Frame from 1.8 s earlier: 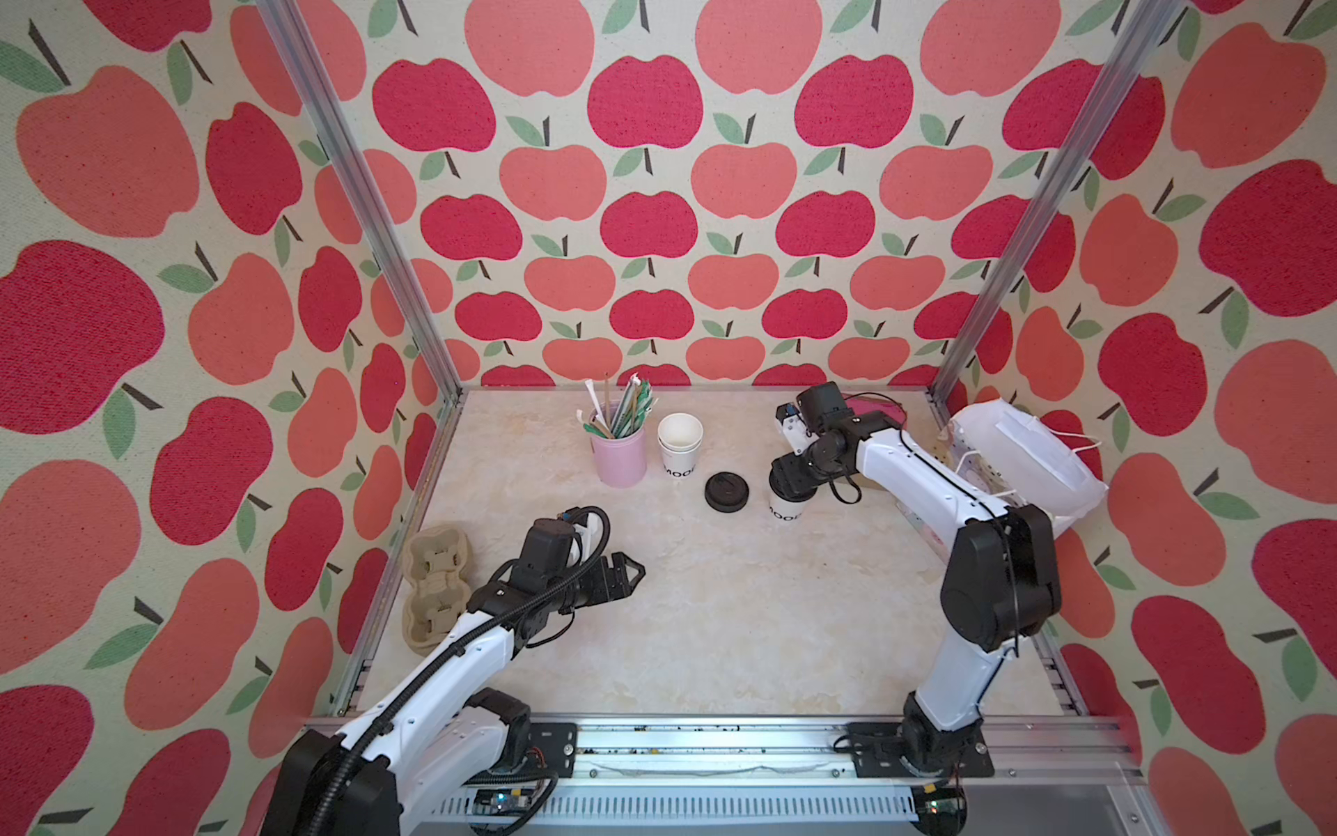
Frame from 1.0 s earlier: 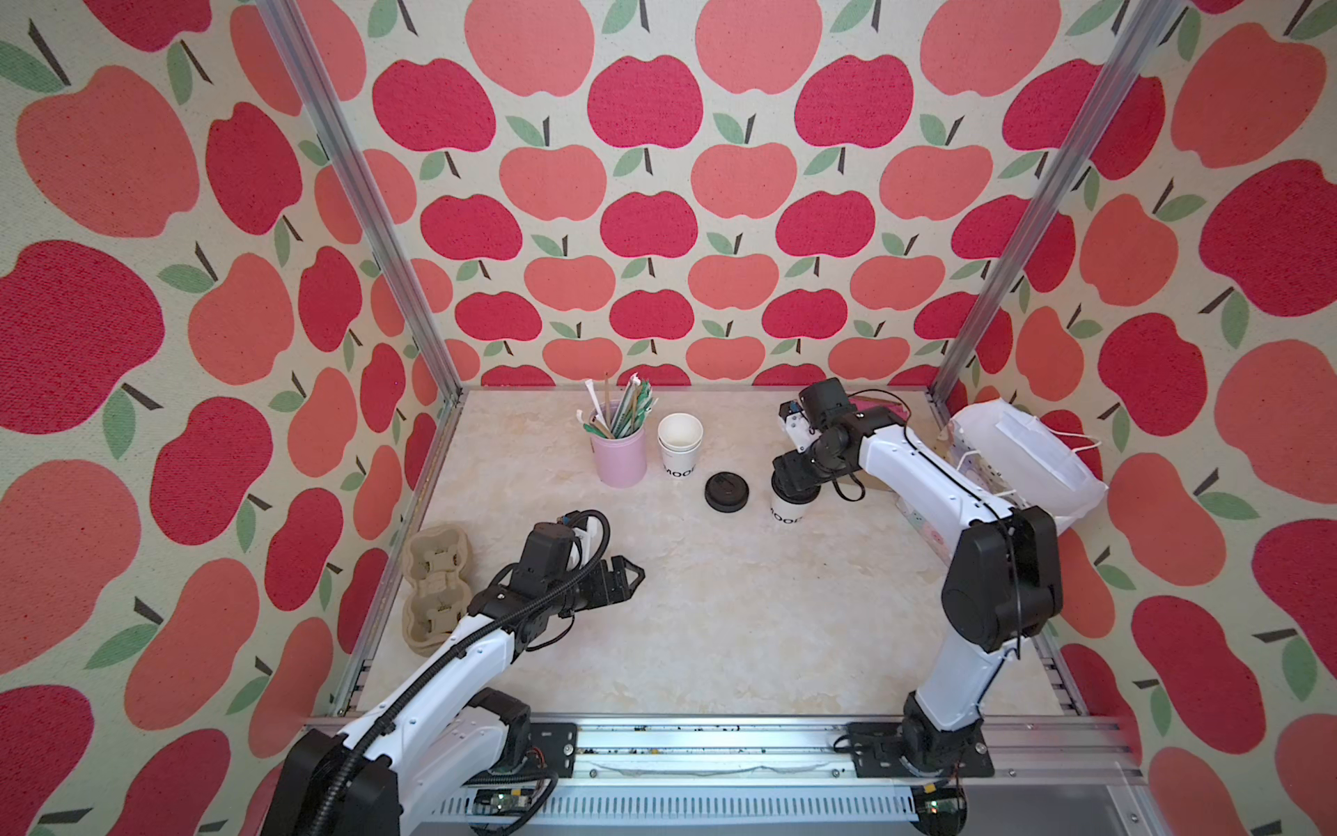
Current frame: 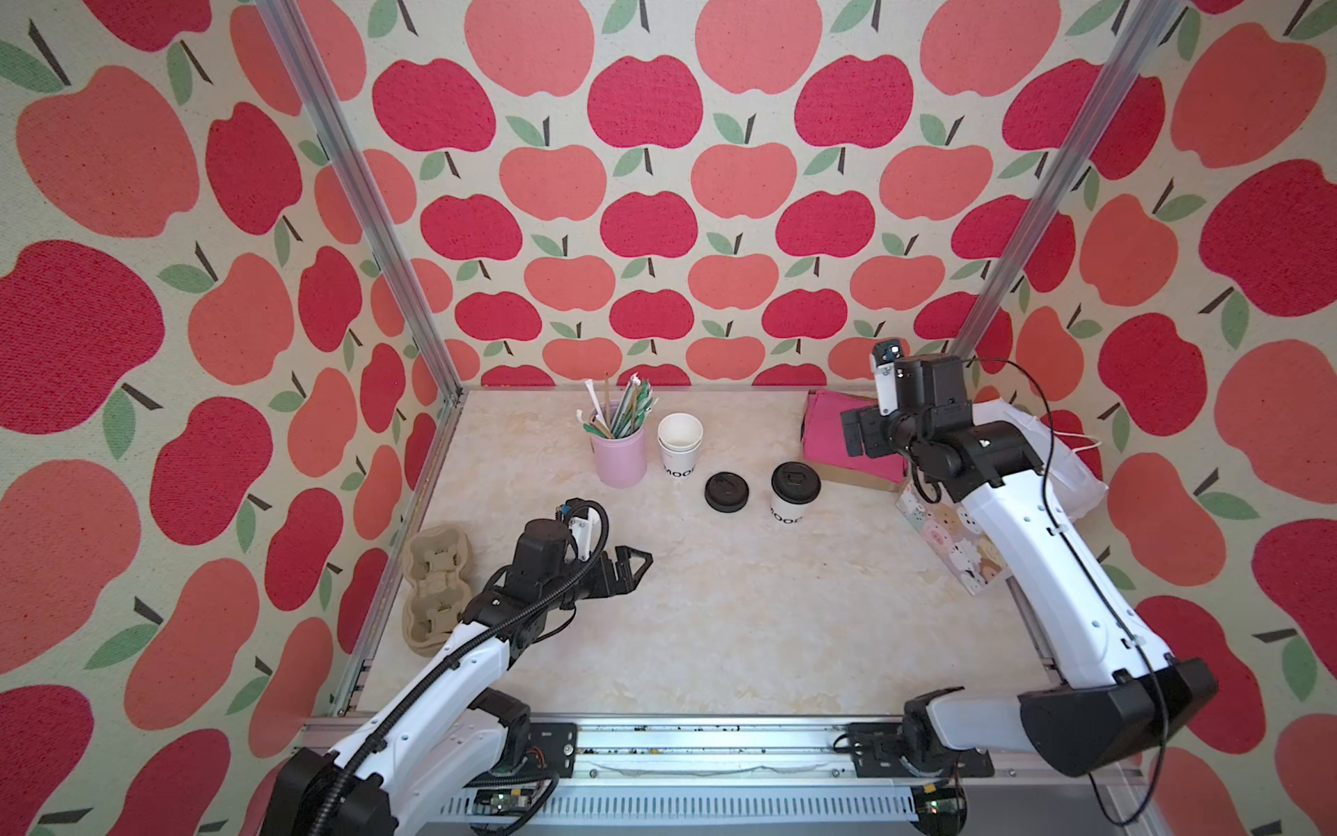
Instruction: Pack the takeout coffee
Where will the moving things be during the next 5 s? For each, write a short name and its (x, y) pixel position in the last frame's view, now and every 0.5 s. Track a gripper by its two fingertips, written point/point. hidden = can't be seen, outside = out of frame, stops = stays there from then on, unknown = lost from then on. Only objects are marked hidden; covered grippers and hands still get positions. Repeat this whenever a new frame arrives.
patterned paper gift bag: (992, 500) (992, 500) (992, 500) (990, 508) (939, 422) (825, 390) (756, 474) (691, 551) (687, 539) stops
robot's left gripper: (611, 563)/(650, 558) (615, 549)/(653, 547) (615, 547)/(653, 546) (615, 547)/(653, 546) (614, 544)/(651, 544) (603, 546)/(643, 544) (589, 537)/(631, 534) (550, 546)/(598, 533) (493, 537)/(543, 512) (467, 554)/(522, 524) (437, 572)/(487, 548)
robot's right gripper: (851, 421)/(914, 408) (952, 420)/(1011, 424) (950, 449)/(970, 450) (965, 435)/(967, 435) (947, 355)/(949, 355) (812, 328)/(814, 328) (683, 442)/(685, 441) (643, 493)/(646, 490) (606, 518)/(633, 487) (602, 494)/(641, 446) (647, 472)/(689, 427)

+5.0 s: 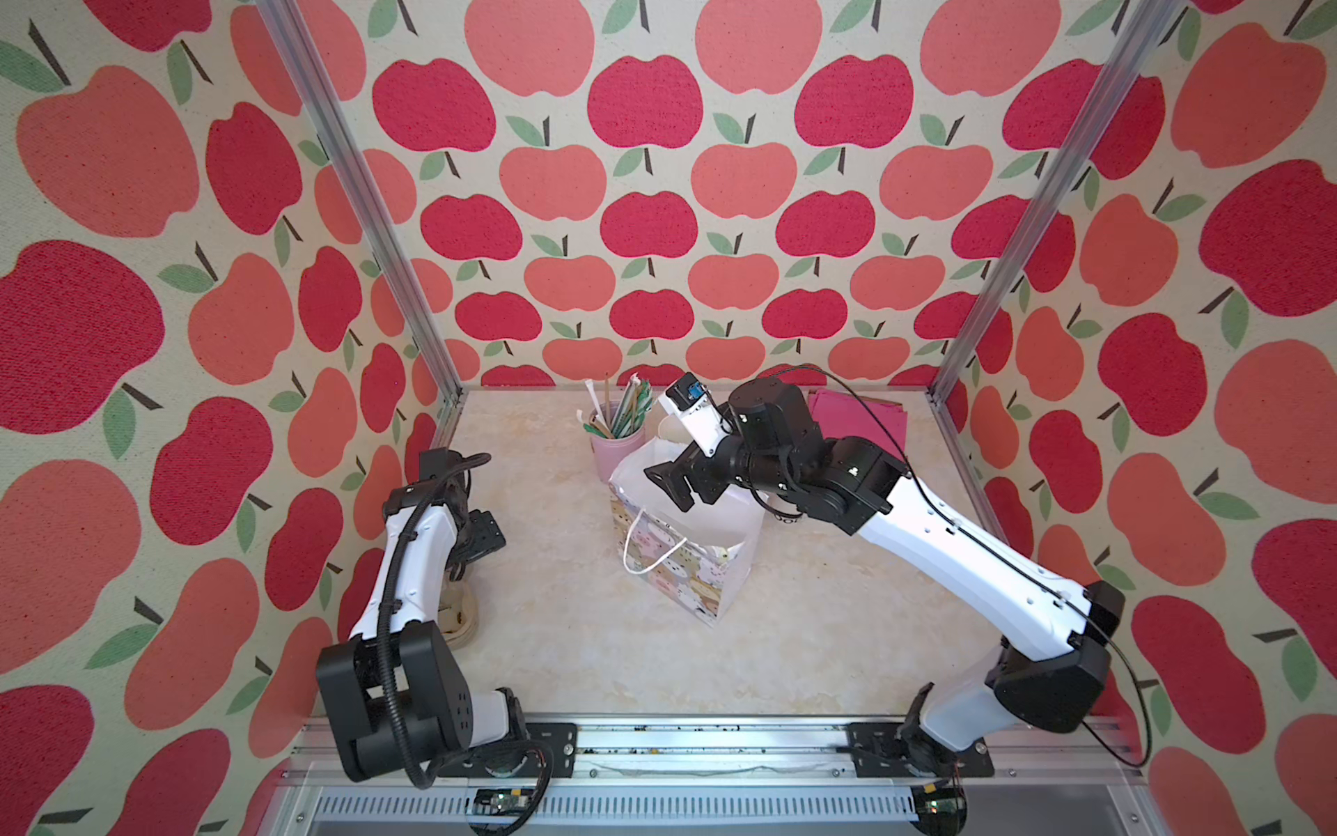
brown pulp cup carrier: (437, 585) (437, 585) (466, 592) (512, 601) (563, 624) (595, 634) (600, 629) stops
brown pulp cup carrier: (439, 589) (439, 589) (468, 597) (514, 605) (564, 628) (595, 638) (600, 633) stops
robot's left gripper: (437, 572)/(487, 548) (444, 564)/(479, 550) (476, 562)/(491, 555) (514, 559)/(525, 552) (560, 583)/(568, 574) (582, 606)/(589, 592) (556, 592)/(573, 555) (517, 551)/(558, 529) (539, 587)/(581, 572) (537, 597)/(566, 586) (536, 605)/(558, 597)
robot's right gripper: (647, 472)/(689, 427) (659, 476)/(700, 434) (667, 470)/(707, 430) (680, 472)/(721, 434) (702, 463)/(745, 430) (709, 462)/(751, 430) (710, 464)/(752, 432) (724, 476)/(765, 438) (735, 484)/(776, 444) stops

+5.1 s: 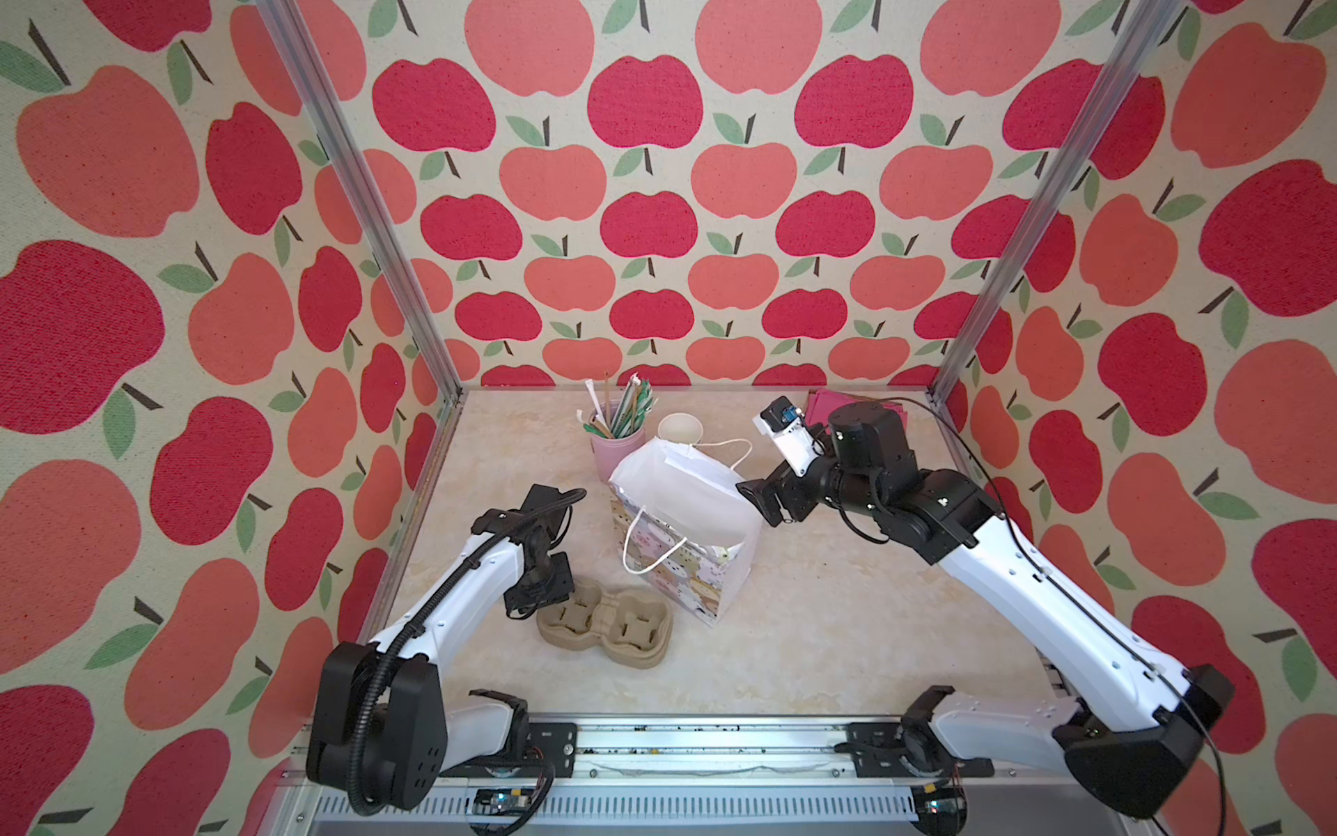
patterned paper gift bag: (685, 533) (693, 516) (695, 512) (701, 508) (712, 502) (712, 502) (712, 502) (685, 502) (652, 506) (637, 511) (633, 512)
brown pulp cup carrier: (606, 621) (637, 610) (686, 620) (731, 629) (769, 623) stops
brown pulp cup carrier: (606, 625) (637, 614) (686, 624) (731, 633) (769, 627) stops
robot's left gripper: (539, 605)/(558, 599) (576, 600)/(586, 599) (626, 607)/(634, 607) (669, 616)/(677, 617) (708, 604)/(716, 605) (662, 593)/(702, 593) (589, 561)/(644, 554) (578, 541)/(629, 532) (564, 511)/(617, 505) (522, 497)/(581, 492) (489, 498)/(554, 490)
robot's right gripper: (739, 486)/(780, 445) (742, 492)/(784, 452) (753, 491)/(797, 453) (789, 476)/(841, 443) (801, 484)/(855, 451) (797, 495)/(848, 461) (813, 469)/(868, 457) (769, 494)/(817, 483) (705, 537)/(745, 517) (688, 564)/(724, 531) (741, 590)/(768, 552)

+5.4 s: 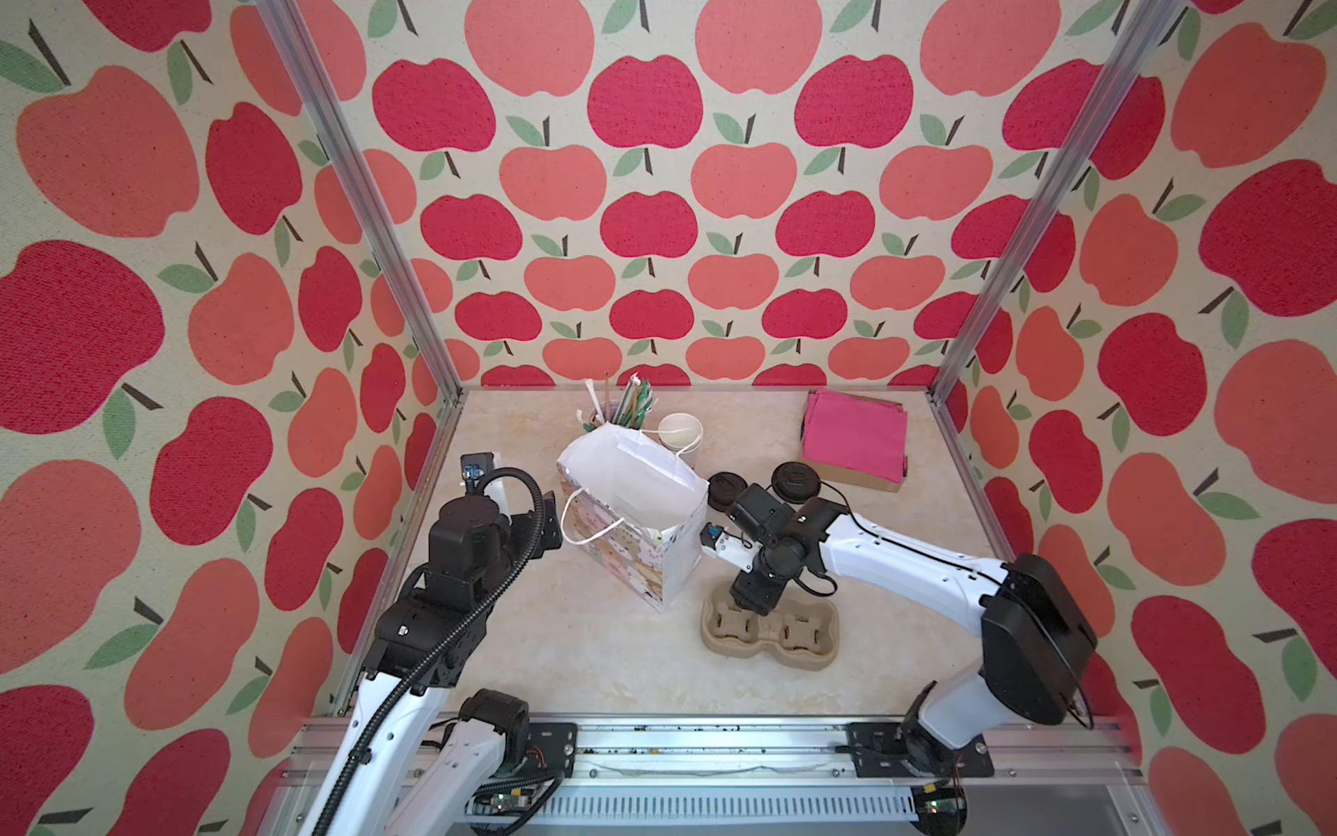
patterned paper gift bag: (633, 512) (633, 512) (633, 512) (633, 512) (633, 512) (633, 512) (641, 519) (649, 526) (665, 541) stops
brown pulp cup carrier: (769, 623) (769, 621) (790, 610) (804, 599) (804, 591) (800, 585) stops
brown pulp cup carrier: (769, 627) (769, 625) (790, 614) (804, 602) (804, 594) (800, 589) stops
robot's left gripper: (487, 503)/(552, 495) (476, 500)/(542, 491) (474, 467)/(542, 462) (521, 411)/(572, 421) (558, 422)/(589, 430) (574, 430)/(597, 437) (589, 439)/(595, 441) (608, 454)/(610, 455) (624, 471)/(625, 472) (612, 461)/(627, 469) (607, 446)/(628, 456)
robot's right gripper: (740, 605)/(756, 576) (752, 598)/(759, 587) (780, 585)/(788, 578) (803, 573)/(812, 569) (803, 565)/(812, 562) (800, 560)/(809, 558) (795, 558)/(807, 554) (794, 549)/(817, 542) (789, 547)/(815, 533) (786, 565)/(810, 551) (787, 580)/(806, 570)

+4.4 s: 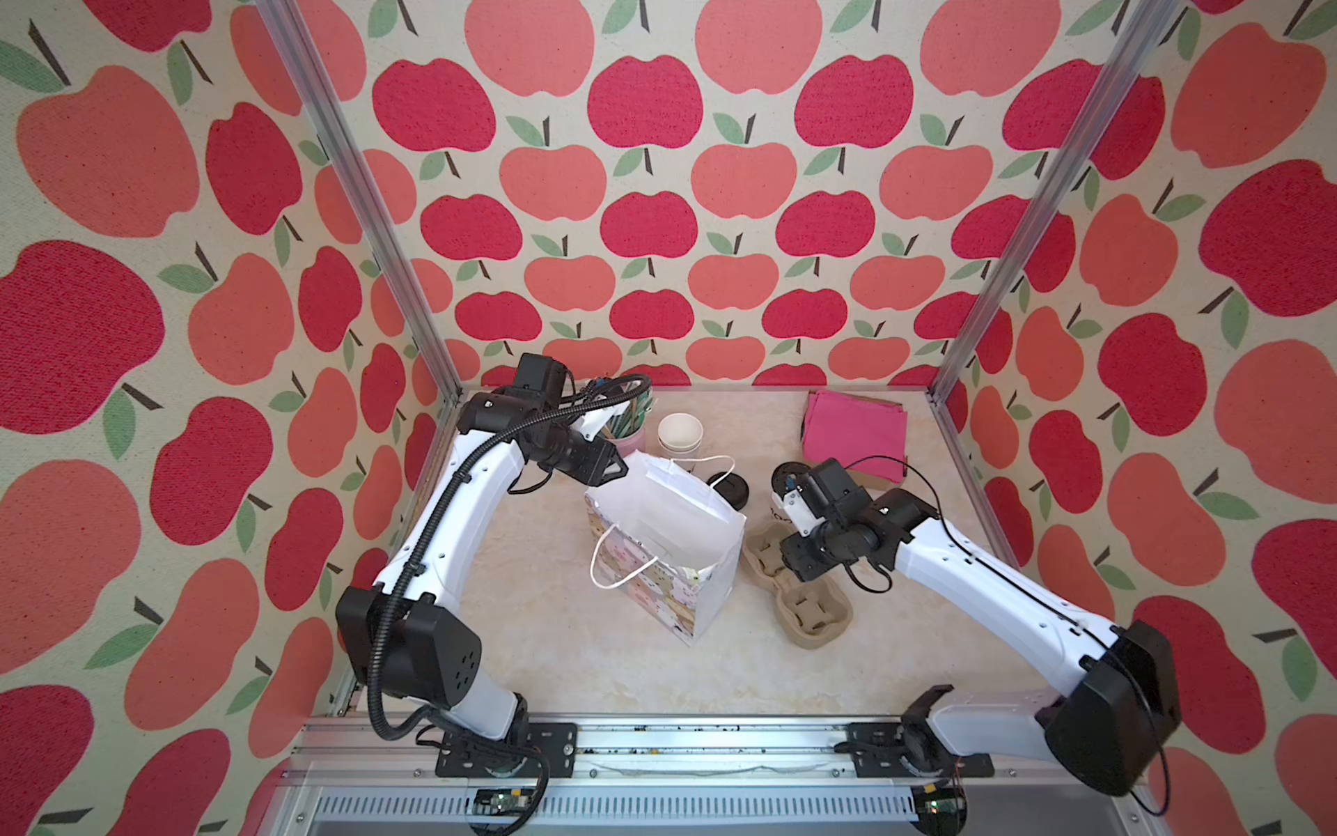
brown pulp cup carrier: (796, 583) (797, 582) (797, 580) (798, 579) (802, 565) (807, 550) (808, 537) (806, 534) (798, 563) (802, 545) (808, 508)
robot's right gripper: (785, 562)/(811, 548) (788, 579)/(807, 568) (786, 584)/(802, 576) (787, 583)/(799, 577) (791, 570)/(803, 564) (800, 550)/(812, 544) (805, 536)/(815, 531) (799, 539)/(810, 534) (788, 565)/(798, 560) (792, 553)/(802, 549) (804, 511)/(814, 506)

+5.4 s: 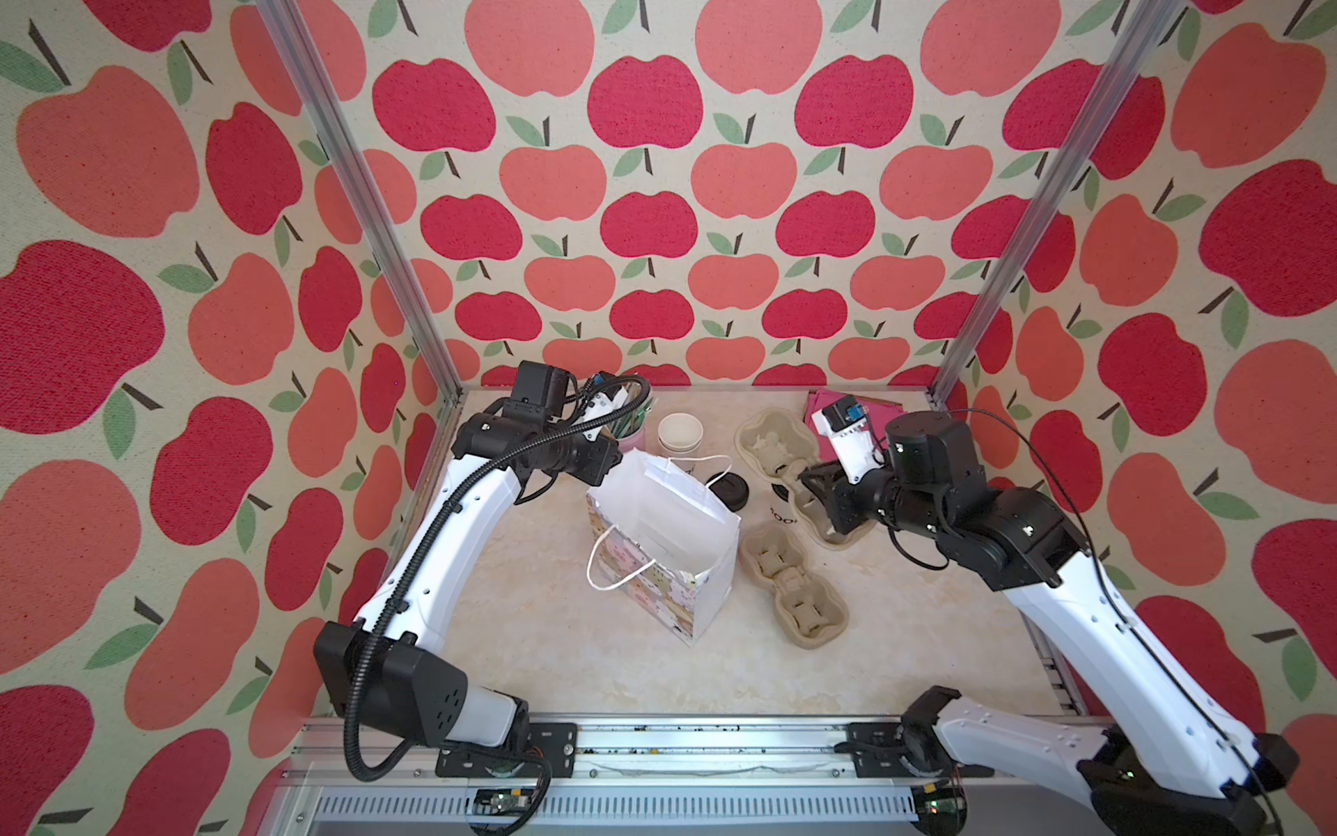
brown pulp cup carrier: (804, 477) (745, 473) (693, 466) (672, 461) (660, 464) (659, 481) (658, 500) (657, 518) (654, 527) (654, 538) (656, 548)
robot's right gripper: (802, 478)/(811, 472) (744, 473)/(750, 467) (695, 463)/(701, 459) (671, 458)/(676, 455) (657, 464)/(662, 461) (653, 479)/(659, 477) (661, 491)/(666, 488) (658, 514)/(663, 510) (651, 527)/(656, 523) (649, 538)/(654, 534) (652, 550)/(657, 546)

